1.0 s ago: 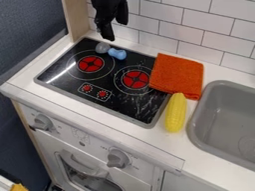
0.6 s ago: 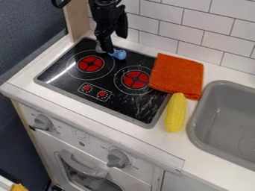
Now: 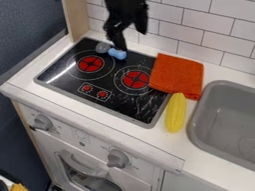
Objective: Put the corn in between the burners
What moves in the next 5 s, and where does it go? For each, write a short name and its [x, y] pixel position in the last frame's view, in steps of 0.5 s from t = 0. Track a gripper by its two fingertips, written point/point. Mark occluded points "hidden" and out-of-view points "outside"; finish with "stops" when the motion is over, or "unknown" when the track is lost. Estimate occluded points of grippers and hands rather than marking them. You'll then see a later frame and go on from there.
yellow toy corn: [176, 113] [176, 113] [176, 113] [176, 113] [179, 112] [177, 105] [146, 80] [115, 67] [107, 70] [103, 75] [101, 78]
black robot gripper: [123, 50]/[143, 34] [145, 66]/[176, 56] [156, 94]/[190, 88] [161, 109]/[194, 107] [167, 112]/[190, 111] [165, 105]/[189, 106] [135, 79]/[159, 79] [104, 66]/[127, 64] [97, 69]/[119, 68] [93, 73]/[116, 72] [90, 75]/[115, 73]

